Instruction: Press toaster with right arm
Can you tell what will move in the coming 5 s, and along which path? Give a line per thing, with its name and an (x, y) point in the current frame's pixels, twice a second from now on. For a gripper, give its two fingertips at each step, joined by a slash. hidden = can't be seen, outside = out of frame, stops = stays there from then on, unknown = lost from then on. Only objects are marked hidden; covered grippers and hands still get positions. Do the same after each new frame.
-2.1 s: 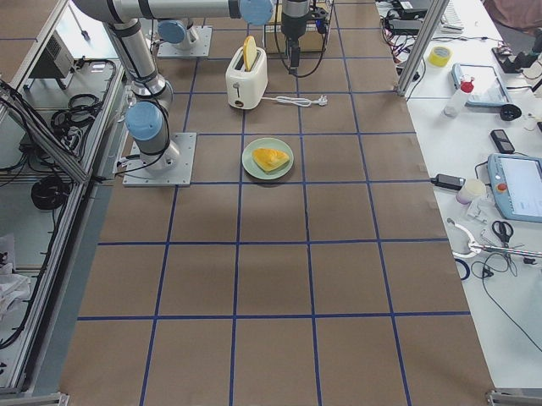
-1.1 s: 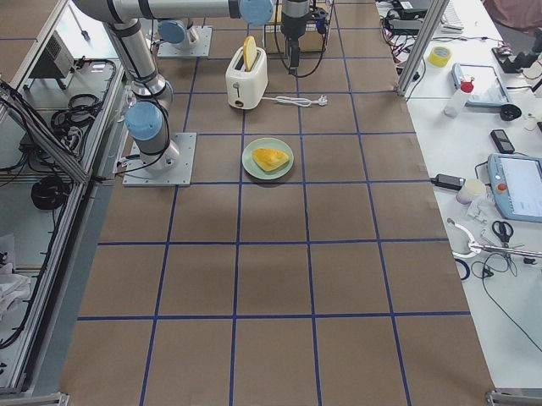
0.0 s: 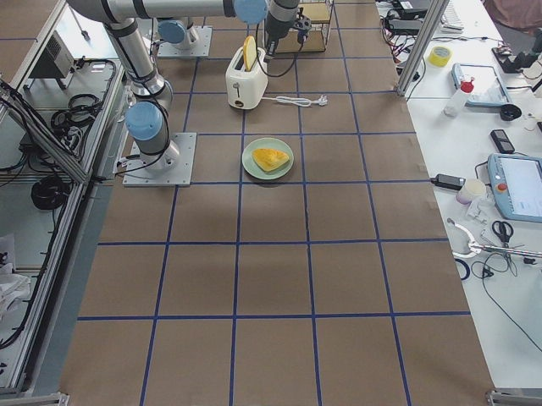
black robot gripper: (268, 62)/(267, 60) (258, 68)/(256, 67) (251, 74)/(248, 72) (248, 77)/(245, 76) (243, 82)/(240, 81) (238, 88)/(236, 86) (238, 88)/(235, 87) (237, 89)/(235, 87) (237, 90)/(235, 88) (238, 93)/(235, 91) (238, 96)/(236, 95)

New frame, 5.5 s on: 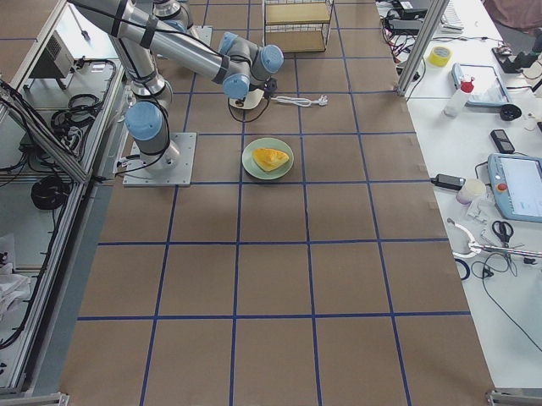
black robot gripper: (239, 99)/(236, 97) (239, 100)/(236, 98) (242, 97)/(239, 95) (252, 85)/(250, 83) (263, 79)/(261, 77) (275, 78)/(274, 75) (286, 76)/(285, 73) (289, 73)/(288, 71) (293, 70)/(292, 68) stops

